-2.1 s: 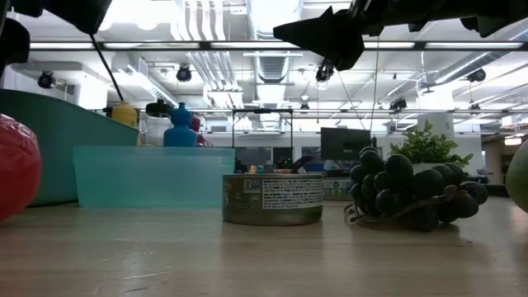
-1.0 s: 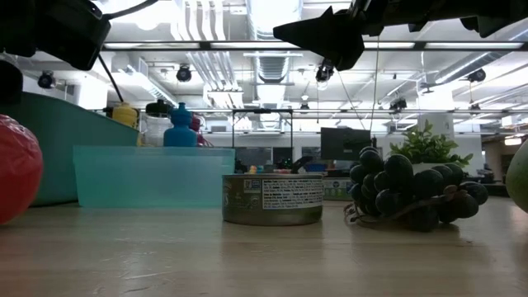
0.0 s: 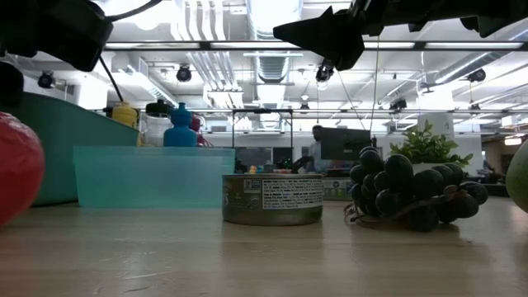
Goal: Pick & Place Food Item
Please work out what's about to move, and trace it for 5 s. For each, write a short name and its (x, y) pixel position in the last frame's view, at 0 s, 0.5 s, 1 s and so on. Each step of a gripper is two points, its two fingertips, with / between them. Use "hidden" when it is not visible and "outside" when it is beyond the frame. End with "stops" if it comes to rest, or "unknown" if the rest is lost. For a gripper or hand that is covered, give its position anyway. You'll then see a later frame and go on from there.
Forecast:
red bell pepper: (16, 167) (12, 96) (22, 48) (30, 26) (21, 59) (15, 101) hidden hidden hidden hidden hidden
robot's left gripper: outside outside outside (18, 21)/outside (6, 58)/(30, 44) (4, 95)/(36, 91) (6, 126)/(38, 121) (5, 127)/(39, 122) outside/(38, 123) (5, 116)/(46, 107) (11, 111)/(51, 100)

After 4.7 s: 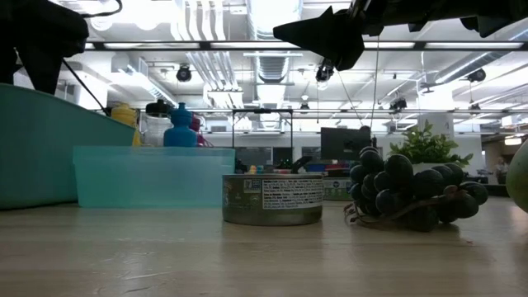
robot's left gripper: (8, 111)/(49, 102) (39, 100)/(74, 81) (115, 71)/(132, 41) (136, 60)/(148, 26) stops
robot's right gripper: outside/(275, 33) outside/(275, 33) outside/(275, 33) outside/(275, 33) outside/(275, 33) outside/(274, 33) outside/(278, 34) outside/(335, 46) outside/(403, 73) (358, 28)/(393, 69) (354, 67)/(408, 95)

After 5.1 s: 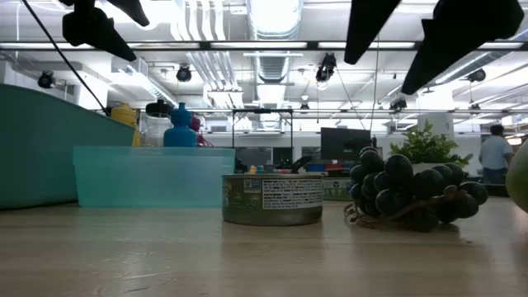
bunch of dark grapes: (413, 191) (413, 191) (413, 191) (414, 192) (416, 192) (420, 193) (428, 195) (428, 191) (395, 157) (322, 88) (248, 18)
robot's right gripper: (355, 65)/(409, 93) (376, 92)/(434, 116) (363, 151)/(429, 159) (350, 179)/(415, 178) (347, 187)/(409, 183) (357, 190)/(398, 186) (365, 189)/(390, 187) (364, 177)/(379, 176) (355, 146)/(369, 146) (280, 33)/(292, 39) outside

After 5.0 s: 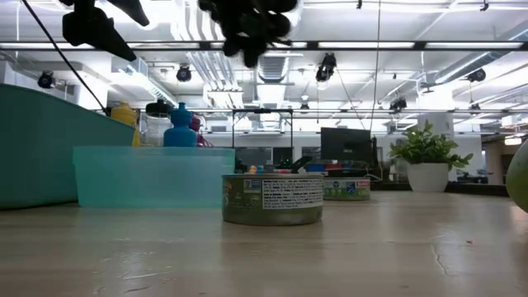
bunch of dark grapes: (248, 18) (183, 11) (119, 5) (59, 31) (41, 33) (40, 36) (32, 78) (24, 119) (19, 144) (16, 157) (13, 170)
robot's right gripper: outside outside outside outside outside outside outside outside/(19, 18) outside outside outside

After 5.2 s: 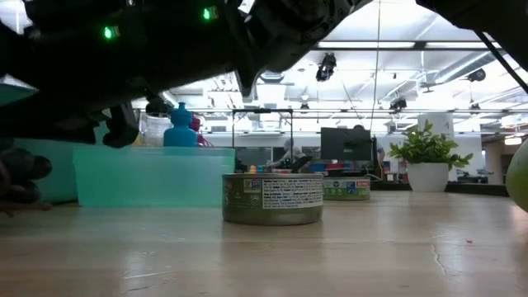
robot's left gripper: (141, 57)/(142, 31) (141, 57)/(142, 31) (141, 57)/(142, 31) (141, 57)/(142, 31) (141, 57)/(142, 31) (141, 57)/(142, 31) (141, 57)/(142, 31) (140, 58)/(141, 30) (139, 58)/(141, 31) (139, 58)/(141, 31) (131, 54)/(123, 16)
robot's right gripper: outside outside outside/(101, 4) outside/(220, 12) outside/(244, 15) outside outside outside outside outside outside

